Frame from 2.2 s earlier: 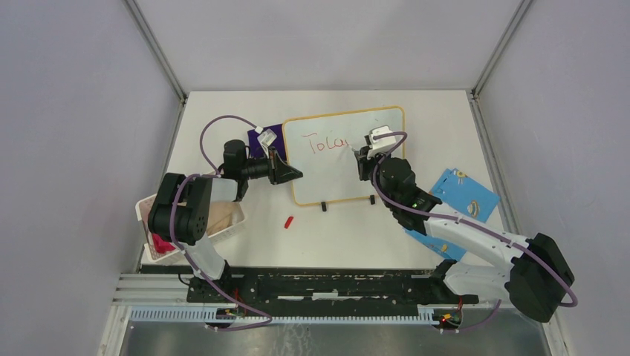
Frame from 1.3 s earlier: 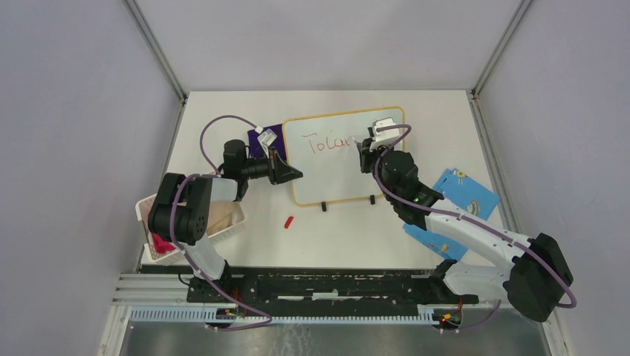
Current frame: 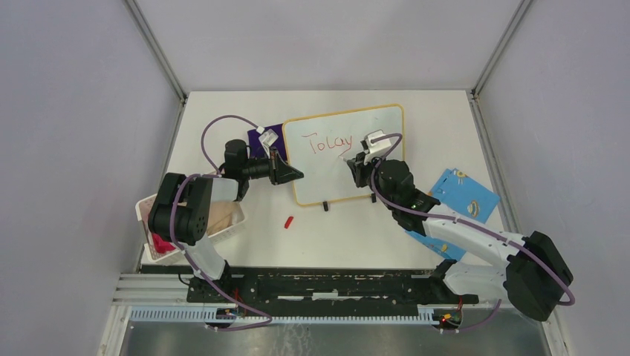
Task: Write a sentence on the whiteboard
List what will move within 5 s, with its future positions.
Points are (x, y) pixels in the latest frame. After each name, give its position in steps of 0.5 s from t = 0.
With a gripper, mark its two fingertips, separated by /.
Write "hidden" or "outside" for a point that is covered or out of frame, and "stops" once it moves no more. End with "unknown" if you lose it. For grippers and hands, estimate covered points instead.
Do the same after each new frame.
red-ink marker: (351, 163) (355, 150) (339, 149) (337, 151) (337, 151) (338, 149) (351, 146) (366, 143) stops
robot's right gripper: (351, 160)/(353, 159) (350, 146)/(353, 145) (336, 143)/(339, 142) (335, 147)/(338, 145) (335, 147)/(338, 145) (335, 145)/(338, 144) (346, 141)/(348, 140) (368, 142)/(371, 141) stops

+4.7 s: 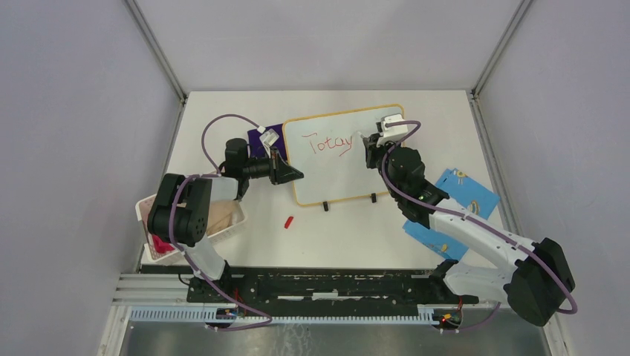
red-ink marker: (366, 141) (366, 141) (369, 144) (379, 141) (377, 140) (374, 140) (374, 145) (377, 147) (376, 149) (371, 151) (365, 161)
robot's right gripper: (367, 137)/(370, 137) (367, 137)/(369, 136) (368, 143)/(371, 142) (379, 139)/(382, 138) (379, 136)/(381, 136) (375, 136)/(377, 136) (373, 142)/(376, 142) (379, 143)/(382, 143) (379, 147)/(381, 146) (370, 149)/(373, 148) (371, 150)/(373, 149)

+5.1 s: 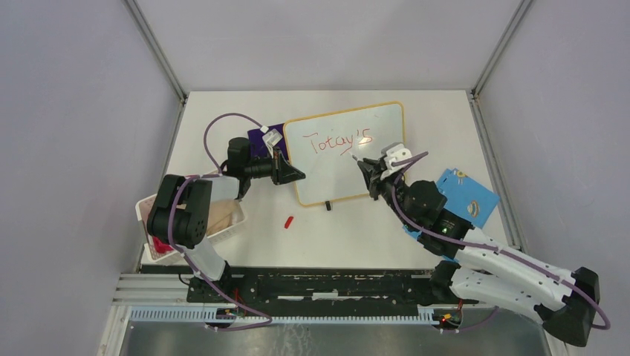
red-ink marker: (363, 165) (349, 197) (335, 194) (328, 192) (323, 190) (323, 190) (325, 192) (328, 196) (332, 188) (333, 192) (332, 196)
robot's right gripper: (361, 159)/(364, 158) (347, 190)/(349, 188) (332, 187)/(335, 185) (321, 184)/(323, 182) (321, 186)/(323, 184) (322, 186)/(325, 185) (325, 189)/(327, 188) (329, 194)/(331, 193) (331, 184)/(334, 183) (331, 186)/(333, 185) (332, 196)/(334, 194)

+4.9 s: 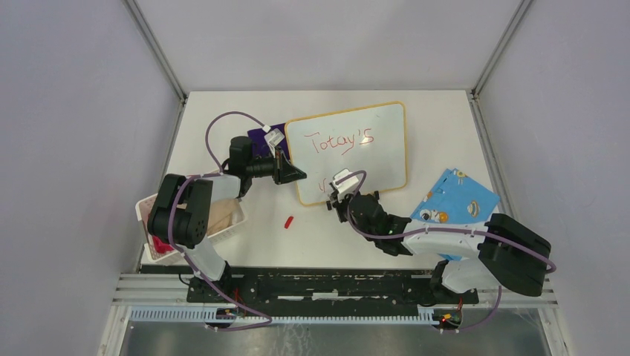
red-ink marker: (333, 196) (328, 200) (322, 198) (332, 193) (342, 188) (339, 185) (340, 190) (342, 189) (341, 184) (340, 183) (347, 183)
robot's right gripper: (332, 195)/(335, 194) (328, 200)/(330, 199) (321, 195)/(323, 194) (330, 192)/(332, 190) (341, 185)/(343, 183) (338, 182)/(340, 181) (339, 187)/(341, 186) (342, 187)/(344, 186) (340, 180)/(343, 179) (339, 181)/(341, 180) (345, 180)/(347, 179)

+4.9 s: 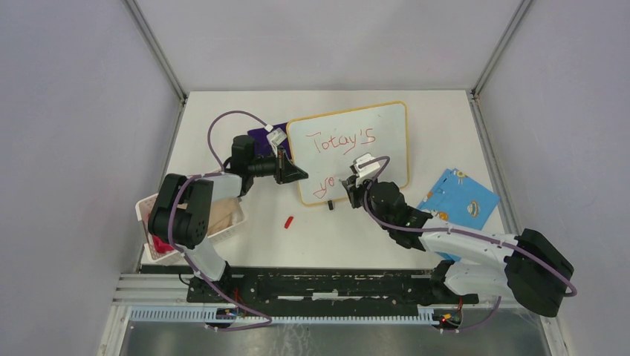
robot's right gripper: (345, 180)/(347, 179) (346, 180)/(348, 179) (348, 186)/(350, 184) (350, 185)/(352, 184) (349, 178)/(352, 177) (351, 182)/(353, 181) (354, 185)/(357, 184) (352, 178)/(354, 177) (352, 178)/(355, 177) (355, 182)/(358, 181) (357, 186)/(359, 185)

